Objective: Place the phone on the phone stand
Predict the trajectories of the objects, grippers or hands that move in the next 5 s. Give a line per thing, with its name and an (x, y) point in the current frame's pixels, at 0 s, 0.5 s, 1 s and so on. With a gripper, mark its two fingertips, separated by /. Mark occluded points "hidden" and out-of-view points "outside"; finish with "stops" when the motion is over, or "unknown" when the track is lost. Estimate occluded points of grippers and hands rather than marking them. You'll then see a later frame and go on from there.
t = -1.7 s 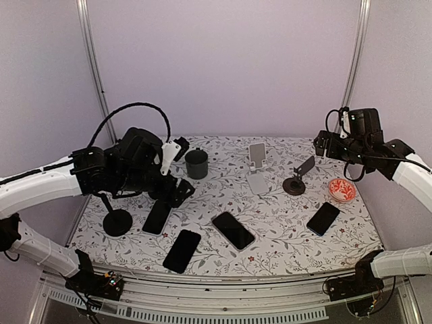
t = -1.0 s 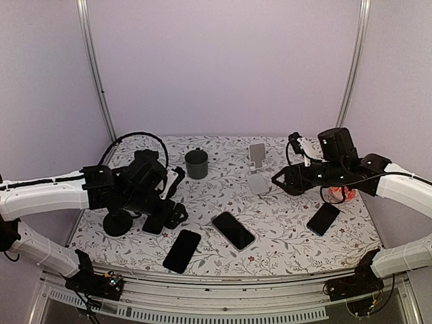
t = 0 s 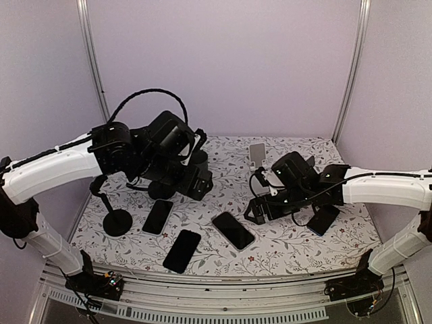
black phone with silver edge: (233, 231) (233, 231) (233, 231) (233, 231) (233, 231) (233, 231) (233, 231) (236, 233) (237, 223) (237, 206) (239, 189)
robot's left gripper: (182, 174)/(211, 188) (172, 151)/(203, 161) (165, 147)/(196, 155) (165, 148)/(195, 156) (161, 151)/(190, 158) (162, 153)/(191, 160) (163, 154)/(192, 161) (162, 165)/(190, 171) (170, 175)/(197, 179) (187, 182)/(211, 182) (208, 184)/(226, 184)
robot's right gripper: (245, 216)/(268, 209) (233, 220)/(257, 213) (227, 224)/(250, 216) (221, 225)/(245, 217) (224, 235)/(246, 222) (226, 242)/(247, 225) (228, 247)/(247, 229) (231, 245)/(246, 231) (234, 237)/(252, 224) (234, 225)/(252, 214) (232, 206)/(251, 196)

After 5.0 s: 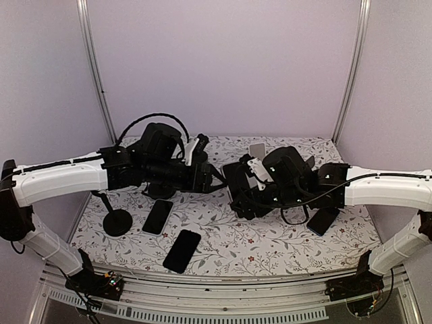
black phone with silver edge: (239, 188) (239, 188) (238, 188) (216, 201) (211, 215) (211, 219) (241, 179) (275, 149) (296, 145) (301, 151) (302, 153)
robot's left gripper: (209, 184)/(226, 184) (224, 181)/(233, 180) (232, 182)/(233, 181) (210, 196)/(210, 197) (206, 208)/(206, 209) (205, 193)/(207, 206) (192, 175)/(203, 185) (199, 159)/(211, 165) (193, 167)/(205, 172) (188, 168)/(200, 173) (185, 168)/(198, 172)
robot's right gripper: (232, 205)/(251, 195) (232, 205)/(251, 195) (232, 201)/(256, 189) (238, 193)/(247, 185) (221, 202)/(222, 198) (221, 201)/(221, 200) (251, 163)/(252, 162) (286, 138)/(288, 138) (305, 135)/(307, 135) (306, 140)/(308, 140) (311, 142)/(313, 143)

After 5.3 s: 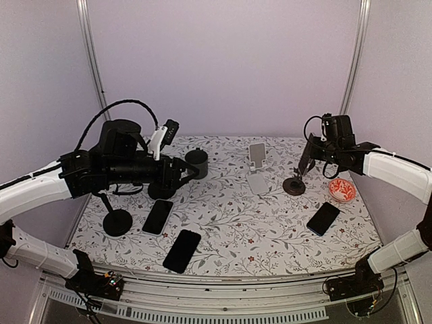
robot's left gripper: (186, 169)/(199, 173) (187, 170)/(200, 174) (188, 171)/(202, 176) (190, 170)/(203, 175) (189, 172)/(203, 176) (190, 172)/(203, 177) (187, 175)/(208, 183) (187, 188)/(209, 200) (179, 223)/(202, 236) (189, 211)/(213, 222) (188, 207)/(212, 217)
robot's right gripper: (314, 146)/(316, 146) (315, 146)/(317, 146) (312, 148)/(314, 149) (310, 149)/(312, 150) (308, 150)/(313, 153) (303, 152)/(320, 158) (306, 148)/(329, 156) (309, 163)/(332, 170) (294, 205)/(315, 208) (258, 164)/(281, 163) (250, 151)/(274, 152)

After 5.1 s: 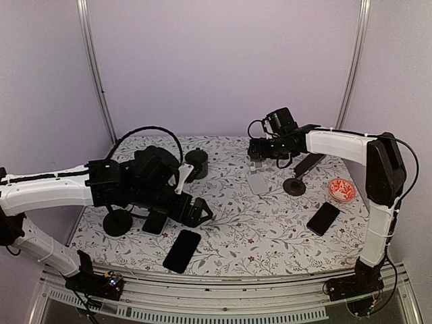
robot's left gripper: (188, 206)/(212, 216) (186, 206)/(209, 217) (186, 206)/(210, 217) (187, 206)/(210, 218) (189, 207)/(212, 218) (188, 208)/(211, 221) (190, 207)/(212, 222) (189, 210)/(211, 224) (187, 211)/(209, 225) (185, 210)/(207, 223) (182, 209)/(205, 222)
robot's right gripper: (248, 152)/(271, 153) (241, 158)/(262, 159) (245, 162)/(267, 162) (244, 167)/(267, 167) (246, 171)/(269, 172) (263, 208)/(287, 206) (296, 217)/(322, 226) (314, 217)/(337, 231) (311, 210)/(333, 223) (308, 213)/(330, 226) (308, 214)/(328, 227)

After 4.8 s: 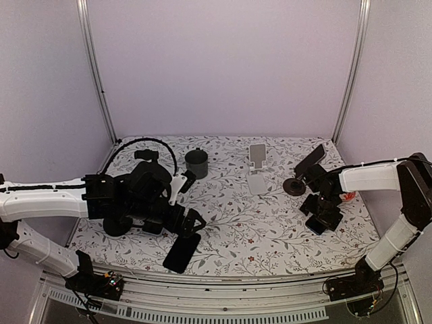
black phone with blue edge: (322, 218) (319, 217) (289, 227) (266, 234) (264, 234) (267, 236) (266, 209) (268, 195) (265, 186) (252, 195) (234, 212)
robot's left gripper: (182, 212)/(205, 225) (179, 204)/(203, 216) (178, 203)/(202, 215) (179, 205)/(203, 217) (184, 204)/(208, 217) (187, 204)/(211, 217) (217, 186)/(241, 195) (238, 181)/(252, 184) (251, 182)/(258, 183) (250, 187)/(250, 188) (226, 208)/(226, 209)
robot's right gripper: (308, 214)/(329, 228) (307, 216)/(324, 225) (277, 232)/(298, 235) (255, 244)/(280, 238) (254, 247)/(278, 241) (258, 247)/(279, 242) (260, 220)/(281, 216) (259, 211)/(279, 204) (256, 204)/(277, 196) (247, 208)/(271, 197) (245, 210)/(254, 198)

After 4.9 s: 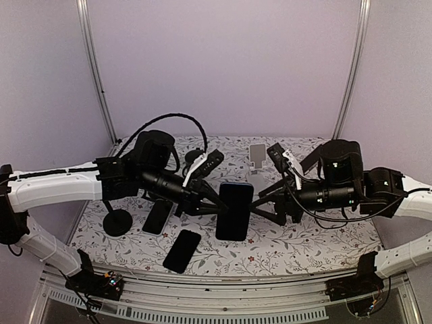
black phone with blue edge: (234, 211) (234, 221) (235, 204) (237, 196) (228, 183) (224, 176) (226, 170) (233, 170) (251, 161) (265, 143) (261, 138)
robot's left gripper: (227, 208)/(227, 209) (228, 213)/(226, 219) (231, 209)/(229, 218) (232, 211)/(232, 212) (225, 196)/(226, 197) (222, 189)/(223, 189) (224, 182)/(225, 182) (223, 179)/(232, 183) (210, 177)/(223, 183) (199, 176)/(212, 185) (202, 181)/(215, 190)
robot's right gripper: (249, 207)/(260, 196) (237, 204)/(237, 203) (240, 184)/(241, 183) (240, 178)/(244, 170) (226, 162)/(248, 161) (217, 159)/(244, 160) (210, 159)/(238, 160) (219, 161)/(241, 162) (242, 150)/(263, 151) (255, 137)/(274, 135) (249, 133)/(267, 130)

